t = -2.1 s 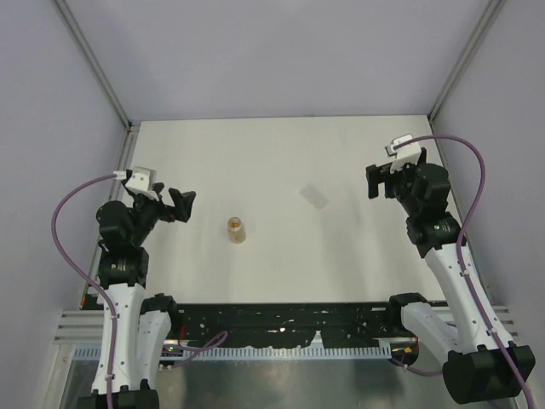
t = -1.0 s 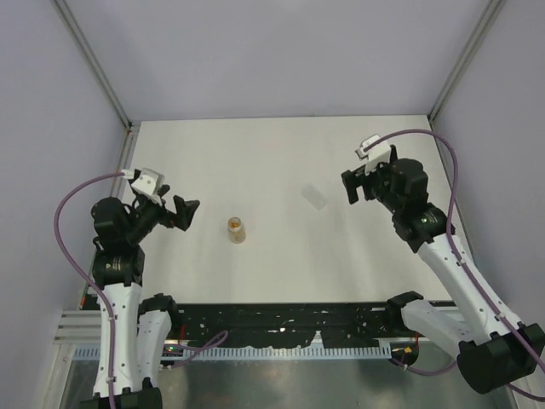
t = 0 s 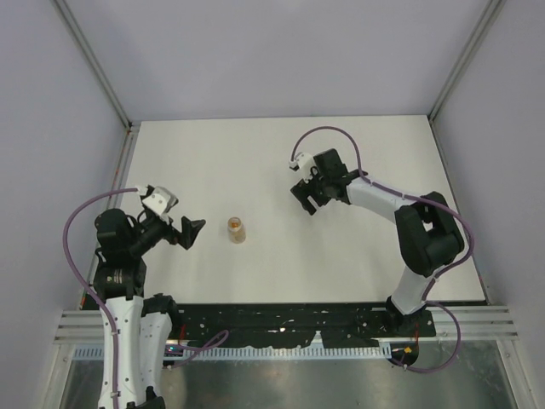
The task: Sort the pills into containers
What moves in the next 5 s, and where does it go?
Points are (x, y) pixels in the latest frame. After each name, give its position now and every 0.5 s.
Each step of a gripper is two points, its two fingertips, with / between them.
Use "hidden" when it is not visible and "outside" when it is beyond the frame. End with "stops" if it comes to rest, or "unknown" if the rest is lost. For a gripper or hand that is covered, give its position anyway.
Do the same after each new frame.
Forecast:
clear plastic pill box: (314, 197) (314, 197) (314, 197) (289, 178) (282, 187) (281, 192) (281, 191) (280, 190) (278, 189) stops
robot's left gripper: (178, 200)/(204, 219) (179, 198)/(205, 218) (182, 191)/(207, 210) (216, 164)/(236, 180) (249, 174)/(265, 180) (270, 179)/(283, 183) (278, 184)/(282, 185) (278, 188)/(282, 189) (274, 186)/(278, 186) (271, 182)/(274, 182) (268, 181)/(271, 180)
robot's right gripper: (305, 207)/(322, 190) (312, 207)/(324, 196) (314, 207)/(322, 199) (294, 188)/(299, 174) (289, 204)/(294, 189) (288, 205)/(292, 190) (290, 204)/(295, 189) (291, 204)/(297, 189) (290, 202)/(296, 187) (288, 197)/(295, 183) (287, 194)/(294, 180)

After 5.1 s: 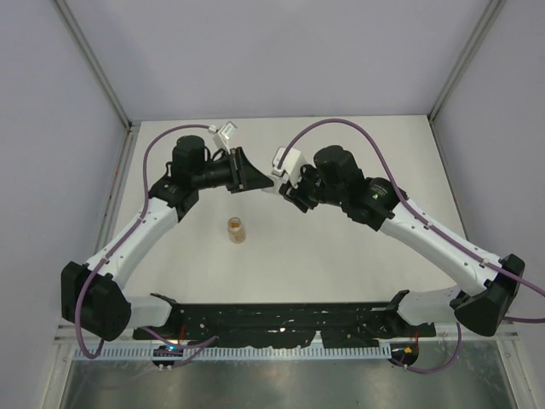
clear plastic pill box: (275, 187) (273, 185) (274, 188) (277, 192) (277, 194) (275, 193) (274, 190) (274, 191) (277, 196) (281, 206) (284, 213)
robot's left gripper: (268, 182)/(271, 181) (261, 180)/(265, 179) (264, 182)/(267, 182) (270, 185)/(272, 186) (270, 185)/(272, 186) (267, 184)/(270, 184) (267, 180)/(271, 180) (269, 180)/(272, 180) (271, 186)/(273, 187) (277, 195)/(279, 197) (280, 200)/(281, 202)
robot's right gripper: (287, 195)/(294, 181) (294, 199)/(303, 179) (294, 200)/(303, 178) (290, 203)/(296, 185) (290, 208)/(292, 197) (287, 216)/(288, 205) (282, 222)/(283, 210) (276, 223)/(279, 205) (289, 201)/(298, 177) (285, 200)/(292, 180) (280, 213)/(281, 199)

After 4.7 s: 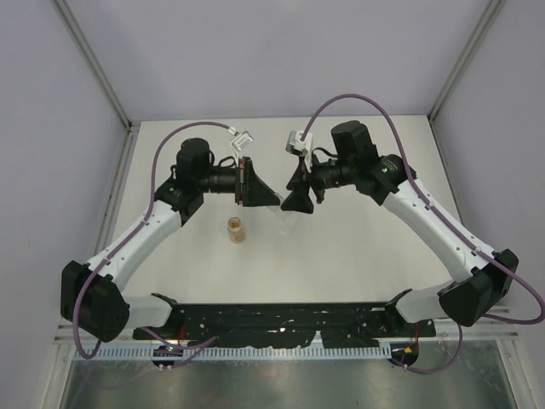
robot's left gripper: (279, 198)/(281, 201) (281, 201)/(282, 203) (270, 184)/(278, 194) (237, 173)/(255, 188) (233, 180)/(253, 194) (233, 182)/(253, 196) (232, 183)/(252, 198) (231, 184)/(251, 199) (219, 183)/(242, 198) (216, 195)/(238, 212) (226, 215)/(245, 234)
robot's right gripper: (282, 207)/(286, 189) (281, 212)/(281, 205) (287, 213)/(288, 208) (279, 209)/(283, 209) (279, 211)/(284, 211) (280, 211)/(289, 212) (289, 217)/(302, 216) (280, 229)/(291, 226) (264, 225)/(274, 222) (267, 212)/(278, 205) (281, 205)/(295, 191)

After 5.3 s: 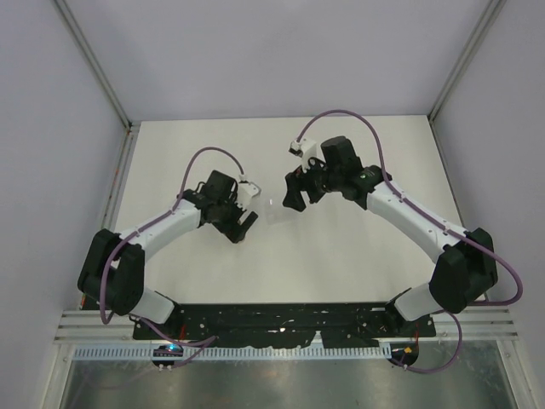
clear pill bottle: (237, 232) (245, 223) (257, 210) (265, 204) (268, 205) (270, 209) (270, 217) (273, 216) (274, 205) (272, 203) (269, 219)
bottle cap with orange top: hidden hidden hidden (254, 196) (257, 197) (258, 202) (259, 210) (262, 208) (264, 196) (263, 195) (258, 212)
robot's left gripper: (225, 221)/(243, 238) (232, 223)/(243, 233) (245, 203)/(254, 215) (259, 202)/(265, 213) (264, 202)/(269, 212) (262, 200)/(269, 214) (252, 199)/(258, 225) (261, 213)/(263, 217) (263, 199)/(268, 205) (254, 187)/(269, 201) (256, 197)/(260, 228)
robot's right gripper: (285, 203)/(299, 189) (287, 205)/(301, 190) (283, 207)/(293, 189) (273, 216)/(276, 193) (267, 225)/(268, 202) (269, 225)/(269, 208) (275, 238)/(274, 221) (276, 234)/(276, 218) (275, 223)/(279, 206) (274, 216)/(280, 199) (273, 237)/(272, 219)

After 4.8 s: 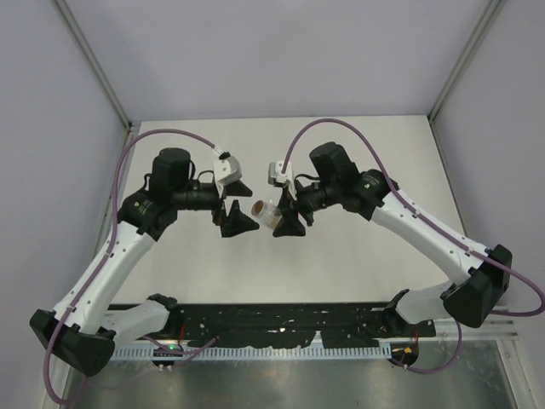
clear pill bottle: (269, 216) (270, 217) (274, 208) (274, 207) (274, 215) (276, 213) (276, 197) (274, 196) (273, 216) (275, 209) (276, 193)
bottle cap with orange top: (259, 209) (260, 209) (265, 199) (265, 199) (263, 206) (267, 203) (268, 187) (267, 187) (264, 208) (266, 200) (269, 183)
robot's left gripper: (253, 194)/(260, 225) (261, 209)/(262, 218) (266, 197)/(266, 197) (263, 191)/(271, 213) (265, 199)/(268, 219) (271, 203)/(272, 211) (266, 182)/(273, 186) (250, 182)/(265, 206) (263, 198)/(265, 226) (269, 204)/(271, 211) (263, 182)/(270, 186)
robot's right gripper: (274, 233)/(275, 215) (274, 239)/(273, 222) (276, 224)/(281, 208) (277, 226)/(281, 208) (276, 235)/(275, 217) (277, 232)/(278, 215) (276, 209)/(283, 192) (275, 212)/(281, 195) (277, 236)/(276, 217) (277, 231)/(277, 213) (274, 207)/(282, 190)

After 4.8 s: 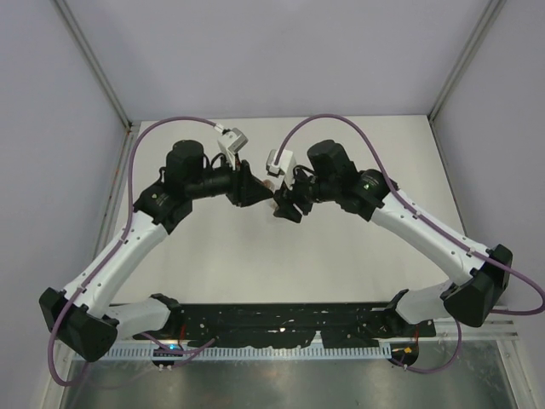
clear pill bottle: (276, 196) (277, 187) (276, 203) (275, 216) (276, 202) (278, 194) (288, 197) (296, 203) (298, 204) (297, 207) (293, 205)
bottle cap with orange top: (268, 187) (271, 177) (268, 194) (266, 206) (261, 190) (252, 180) hidden hidden (237, 217) stops
robot's left gripper: (265, 186)/(272, 191) (257, 182)/(277, 194) (260, 192)/(265, 225) (270, 200)/(272, 218) (267, 191)/(272, 198) (247, 178)/(255, 180) (230, 191)/(239, 195) (228, 214)/(238, 217) (228, 217)/(242, 220) (228, 210)/(249, 216) (262, 181)/(279, 193)
robot's right gripper: (276, 212)/(282, 194) (277, 203)/(286, 187) (279, 231)/(280, 212) (278, 235)/(278, 216) (277, 220)/(280, 202) (282, 208)/(290, 191) (293, 213)/(302, 197) (300, 221)/(308, 206) (301, 221)/(309, 206) (301, 224)/(308, 210) (292, 217)/(298, 202)

